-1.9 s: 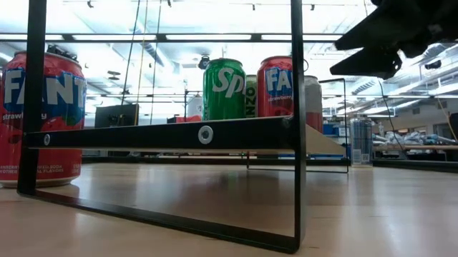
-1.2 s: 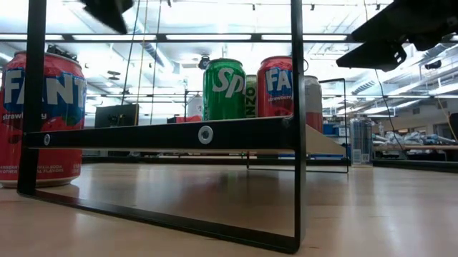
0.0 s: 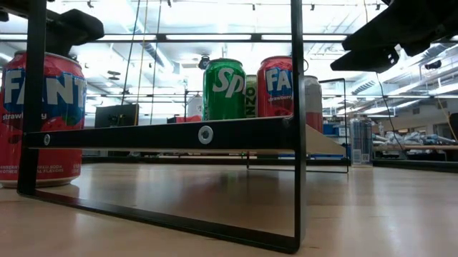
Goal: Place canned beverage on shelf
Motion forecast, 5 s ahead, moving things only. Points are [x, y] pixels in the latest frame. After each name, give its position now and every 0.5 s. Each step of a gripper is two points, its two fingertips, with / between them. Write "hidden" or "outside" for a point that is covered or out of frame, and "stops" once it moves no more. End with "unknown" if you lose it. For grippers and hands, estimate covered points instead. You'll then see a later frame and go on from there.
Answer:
red Fanta strawberry can: [41, 119] [42, 119] [44, 120] [44, 120] [44, 120] [52, 121] [62, 121] [73, 122] [92, 125] [94, 125] [109, 104]
robot's left gripper: [55, 89]/outside [69, 86]/outside [75, 72]/outside [100, 69]/[11, 54] [99, 103]/outside [90, 105]/outside [88, 97]/[4, 90] [109, 100]/[42, 95] [124, 102]/[71, 100] [122, 101]/[75, 99] [121, 94]/[76, 93]

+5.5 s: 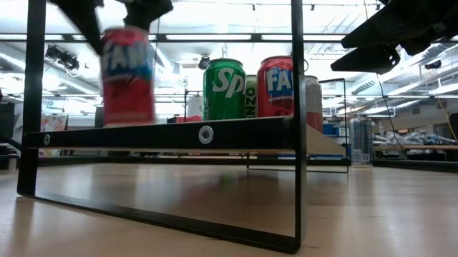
red Fanta strawberry can: [128, 79] [171, 50] [185, 70] [229, 51] [273, 33] [277, 29] [281, 26] [282, 36] [283, 47] [285, 51] [273, 61]
robot's left gripper: [144, 61]/[107, 59] [181, 30]/[151, 18] [190, 58]/[159, 48] [226, 36]/[200, 23] [259, 25]/[249, 12] [260, 31]/[248, 19] [266, 9]/outside [263, 12]/outside [258, 15]/outside [218, 44]/[194, 35] [211, 44]/[184, 32]
robot's right gripper: [339, 47]/[330, 69] [339, 46]/[330, 69] [337, 40]/[328, 64] [337, 39]/[328, 64] [329, 36]/[319, 62] [290, 15]/[292, 37] [258, 17]/[273, 38] [253, 23]/[266, 43] [256, 33]/[269, 51] [264, 42]/[275, 63] [248, 51]/[264, 69]

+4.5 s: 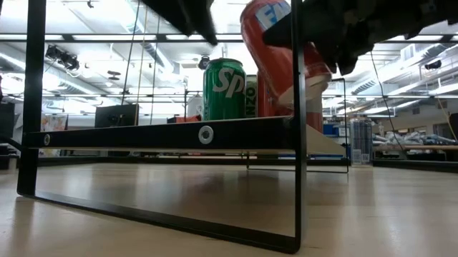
red Fanta strawberry can: [285, 51] [273, 61] [270, 76] stops
robot's left gripper: [218, 44]/[194, 35] [211, 44]/[184, 32] [198, 48]/[176, 38] [202, 37]/[175, 28] [214, 14]/outside [218, 15]/outside [219, 16]/outside [218, 17]/outside [216, 20]/outside [216, 21]/outside [218, 21]/outside
robot's right gripper: [264, 42]/[275, 63] [248, 51]/[264, 69] [249, 73]/[268, 85] [246, 84]/[265, 97] [247, 91]/[266, 101] [248, 89]/[268, 99] [249, 78]/[269, 90] [243, 60]/[263, 73] [238, 41]/[261, 57] outside/[269, 9] outside/[297, 13]

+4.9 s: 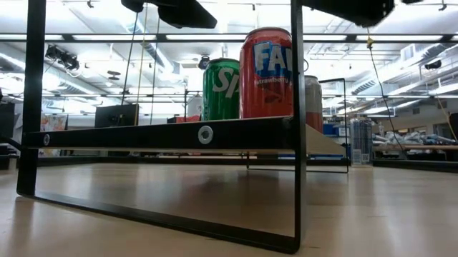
red Fanta strawberry can: [270, 80] [270, 80] [266, 81] [260, 84] [254, 86] stops
robot's left gripper: [217, 22]/outside [222, 17]/outside [222, 17]/outside [222, 16]/outside outside [213, 18]/[210, 3] [206, 39]/[204, 33] [191, 40]/[187, 38] [190, 44]/[188, 43] [188, 49]/[189, 41] [184, 54]/[185, 40]
robot's right gripper: outside/[295, 2] [310, 37]/[285, 84] [293, 85]/[279, 111] [275, 98]/[270, 117] [302, 49]/[288, 85] [367, 71]/[359, 97] [405, 122]/[411, 128] [368, 105]/[384, 107] [345, 110]/[362, 108] [336, 112]/[350, 108] [346, 127]/[360, 122]

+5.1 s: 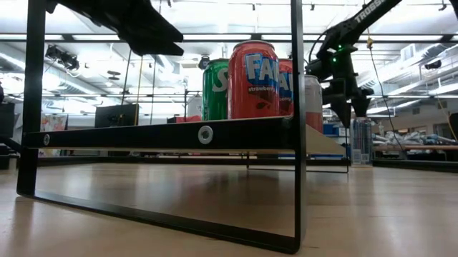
tall silver and blue can: [361, 142] [361, 142] [359, 142] [359, 132] [358, 123] [365, 98] [386, 80] [388, 54] [441, 50] [457, 87] [445, 105]
robot's left gripper: [184, 52]/[184, 38] [184, 52]/[183, 37] [183, 53]/[183, 38] [183, 53]/[183, 38] [184, 51]/[184, 36] [184, 50]/[185, 34] [190, 33]/[191, 8] [192, 9]/outside [192, 2]/outside outside outside
robot's right gripper: [346, 127]/[360, 123] [347, 131]/[363, 128] [352, 138]/[365, 135] [352, 136]/[363, 134] [353, 117]/[363, 117] [361, 94]/[367, 96] [394, 71]/[391, 81] [387, 35]/[400, 58] [427, 29]/outside [444, 78]/outside [407, 95]/outside

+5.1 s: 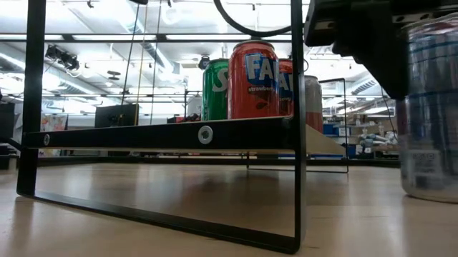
tall silver and blue can: [444, 108] [444, 109] [447, 110] [448, 110] [448, 110] [448, 110] [446, 110] [440, 109] [434, 108] [422, 97] [405, 76]
robot's right gripper: [403, 96]/outside [401, 52]/outside [400, 16]/[440, 33] outside/[399, 24] outside/[434, 10] outside/[425, 62] outside/[393, 85] outside/[393, 115] outside/[392, 122] [455, 84]/[378, 104] [426, 57]/[367, 89]

